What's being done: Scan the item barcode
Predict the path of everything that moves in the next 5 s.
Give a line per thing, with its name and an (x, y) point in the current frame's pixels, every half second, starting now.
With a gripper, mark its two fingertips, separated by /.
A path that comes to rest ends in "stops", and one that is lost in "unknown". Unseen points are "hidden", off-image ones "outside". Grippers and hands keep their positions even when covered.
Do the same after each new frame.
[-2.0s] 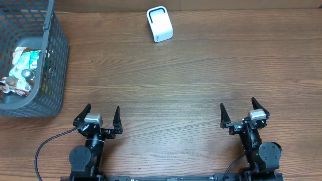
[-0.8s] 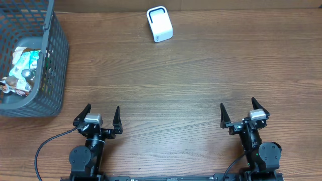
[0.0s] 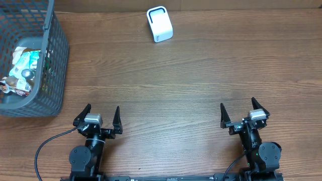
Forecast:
robot's left gripper: (91, 105)/(118, 107) (91, 105)/(118, 107) (91, 105)/(118, 107) (90, 102)/(117, 105) (65, 92)/(102, 98) (67, 47)/(103, 55) (47, 49)/(82, 51) outside/(23, 63) (6, 79)/(33, 69) (24, 83)/(47, 74) (26, 81)/(47, 72)

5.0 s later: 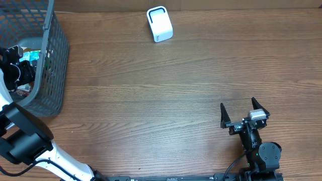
yellow bottle with silver cap: (35, 81) (35, 81) (30, 75) (20, 53) (45, 38) (118, 52) (166, 69) (199, 84) (203, 85) (202, 88) (202, 88)
robot's left gripper: (26, 81)/(47, 72) (33, 76)/(45, 71) (34, 75)/(41, 72) outside (31, 23)/(43, 20) (115, 38)/(125, 37) (172, 60)/(181, 60) (200, 73)/(208, 74) (203, 75)/(211, 76) (196, 77)/(215, 80) (199, 59)/(221, 63)

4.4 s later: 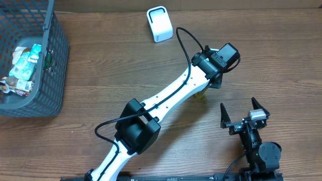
jar with green lid: (44, 62) (44, 62) (44, 62) (44, 62) (44, 62) (44, 62) hidden hidden hidden hidden (8, 26)
robot's left gripper: (197, 77)/(213, 80) (199, 67)/(221, 71) (133, 24)/(159, 24) outside/(16, 21) outside/(16, 44) (16, 57)/(41, 49) (31, 62)/(52, 55) (39, 63)/(58, 56) (44, 65)/(57, 61) (39, 64)/(53, 59) outside/(14, 25)

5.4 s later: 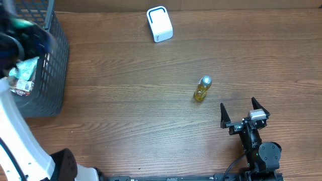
jar with green lid: (44, 43) (125, 69) (169, 98) (169, 101) stops
robot's left gripper: (28, 47)/(50, 40) (114, 63)/(133, 62) (160, 92)/(176, 93) (162, 99)/(178, 100) (159, 99)/(183, 101) (117, 57)/(147, 58) (36, 49)/(69, 44) outside/(7, 44) outside/(27, 68) (5, 68)/(33, 66) (7, 62)/(34, 65)

